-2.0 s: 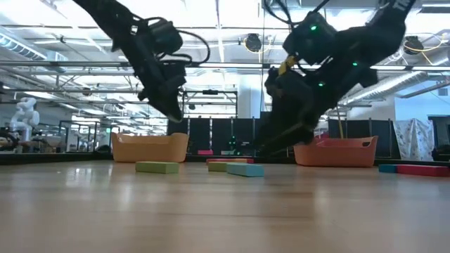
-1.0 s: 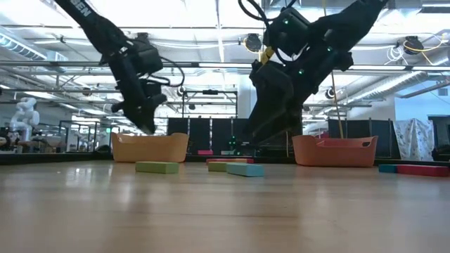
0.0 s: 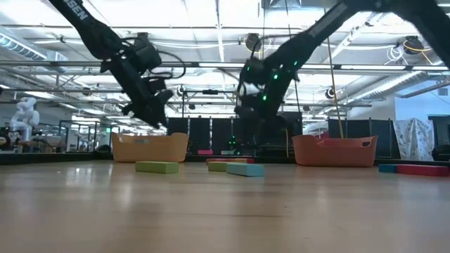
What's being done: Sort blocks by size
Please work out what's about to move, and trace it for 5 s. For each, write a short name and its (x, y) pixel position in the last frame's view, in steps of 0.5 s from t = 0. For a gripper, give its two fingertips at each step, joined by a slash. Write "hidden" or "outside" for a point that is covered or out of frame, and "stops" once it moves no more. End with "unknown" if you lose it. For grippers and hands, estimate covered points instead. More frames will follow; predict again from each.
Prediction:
red block: (243, 161) (244, 161) (245, 161) (246, 161) (247, 160) (247, 160) (247, 160) (249, 148) (253, 129) (238, 122) (233, 112)
small orange block: (237, 162) (238, 162) (239, 162) (245, 162) (248, 162) stops
robot's left gripper: (158, 128)/(166, 127) (185, 106)/(191, 104) (187, 104)/(194, 102) (187, 105)/(194, 102) (186, 104)/(194, 102) (187, 104)/(194, 101) (187, 104)/(195, 101) (190, 102)/(197, 102) (196, 100)/(203, 94) (203, 98)/(210, 88) (203, 99)/(212, 84)
robot's right gripper: (244, 144)/(257, 145) (241, 158)/(252, 159) (243, 159)/(253, 160) (246, 152)/(254, 152) (244, 160)/(254, 159) (246, 164)/(255, 165) (252, 163)/(257, 163) (247, 150)/(251, 150) (259, 132)/(262, 131) (244, 127)/(247, 126) (241, 119)/(244, 116)

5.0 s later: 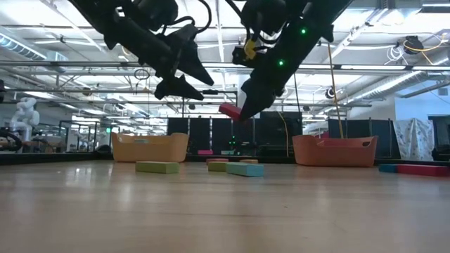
red block: (233, 112) (235, 109) (234, 104) (229, 97) (225, 93) (226, 93) (221, 92) (210, 87) (143, 74) (62, 58) hidden
robot's left gripper: (203, 99)/(212, 84) (204, 112)/(215, 100) (211, 104)/(221, 91) (213, 101)/(224, 86) (221, 107)/(230, 94) (230, 102)/(232, 98) (229, 103)/(231, 99) (216, 98)/(218, 95) (152, 100)/(154, 97) (53, 70)/(53, 64) outside
robot's right gripper: (241, 119)/(244, 116) (242, 116)/(245, 112) (242, 113)/(246, 109) (238, 106)/(241, 101) (232, 99)/(235, 94) (233, 100)/(235, 94) (232, 101)/(236, 94) (241, 108)/(246, 99) (254, 141)/(256, 135) (243, 138)/(249, 137) (227, 145)/(232, 145)

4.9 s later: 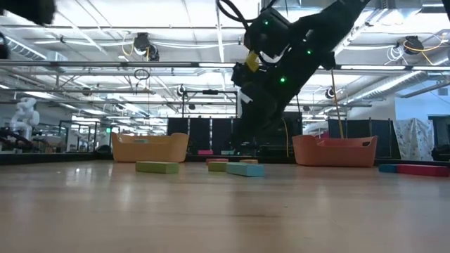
long green block: (157, 167) (157, 167) (157, 167) (157, 167) (157, 167) (157, 167) (157, 167) (152, 150) (148, 133) (131, 95) (120, 67)
robot's left gripper: outside outside outside outside (65, 38)/(56, 34) (114, 67)/(96, 70) (126, 95)/(108, 105) (128, 97)/(109, 107) (128, 97)/(103, 109) (133, 87)/(101, 99) (136, 69)/(109, 78)
robot's right gripper: (231, 143)/(236, 143) (225, 149)/(231, 147) (226, 171)/(233, 167) (232, 173)/(235, 171) (221, 144)/(223, 144) (207, 128)/(210, 129) (163, 145)/(178, 148) (158, 179)/(172, 177) (161, 158)/(168, 159) (141, 91)/(145, 101) (131, 61)/(134, 75)

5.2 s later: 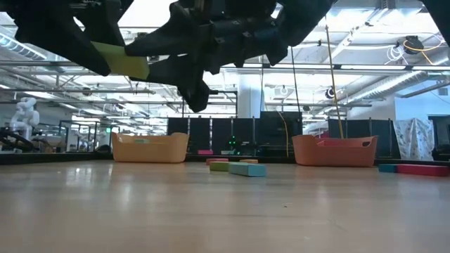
long green block: (118, 60) (117, 50) (101, 42) hidden hidden hidden hidden hidden hidden hidden hidden
robot's left gripper: (130, 67)/(110, 74) (127, 62)/(120, 64) (46, 59)/(37, 56) outside outside outside outside (47, 62)/(29, 54) (128, 59)/(118, 55) (149, 76)/(139, 75) (168, 73)/(162, 74)
robot's right gripper: (131, 56)/(133, 71) (129, 41)/(131, 64) (154, 113)/(165, 128) (203, 162)/(210, 159) (213, 166)/(217, 162) (216, 136)/(221, 133) (251, 145)/(258, 140) (339, 143)/(350, 139) (403, 165)/(415, 157) (423, 177)/(435, 166) (425, 177)/(429, 173)

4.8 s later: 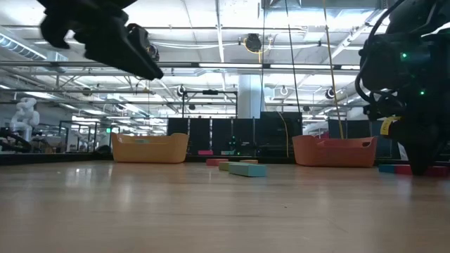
long red block: (420, 170) (409, 167) (338, 121) (281, 92) (233, 76) (210, 68) (209, 64) (206, 61) (198, 58) (179, 57) (139, 56)
robot's left gripper: (162, 76)/(154, 77) (172, 68)/(167, 67) (185, 46)/(177, 49) (203, 46)/(197, 50) (219, 48)/(208, 53) (211, 56)/(193, 62) (209, 55)/(199, 59) (204, 54)/(198, 56) (196, 60)/(193, 59) (180, 57)/(177, 56) (147, 52)/(144, 49)
robot's right gripper: (425, 180)/(434, 172) (409, 170)/(414, 169) (325, 117)/(326, 125) (291, 102)/(292, 113) (230, 72)/(231, 84) (211, 64)/(211, 78) (211, 57)/(211, 72) (210, 51)/(209, 71) (232, 56)/(236, 71) (256, 82)/(260, 89) (288, 107)/(292, 108)

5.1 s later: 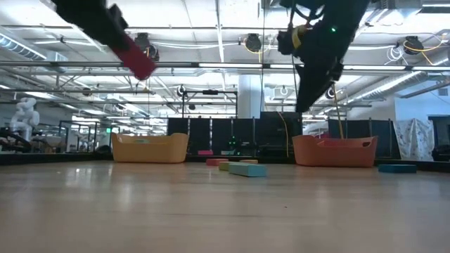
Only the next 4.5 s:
long red block: (131, 56) (25, 60) hidden hidden hidden hidden hidden hidden hidden hidden
small orange block: (249, 162) (249, 162) (249, 162) (249, 162) (248, 160) (246, 156) (244, 153) (230, 132) (209, 99) (193, 74)
robot's left gripper: (132, 53)/(128, 49) (29, 56)/(21, 50) outside outside outside outside (76, 23)/(54, 10) (121, 48)/(106, 58) (168, 58)/(153, 73) (198, 69)/(185, 86)
robot's right gripper: (297, 111)/(302, 111) (278, 103)/(286, 99) (256, 122)/(262, 119) (246, 143)/(252, 140) (247, 151)/(255, 148) (246, 170)/(255, 165) (248, 167)/(254, 166) (232, 132)/(233, 143) (206, 86)/(202, 108) (195, 59)/(189, 86)

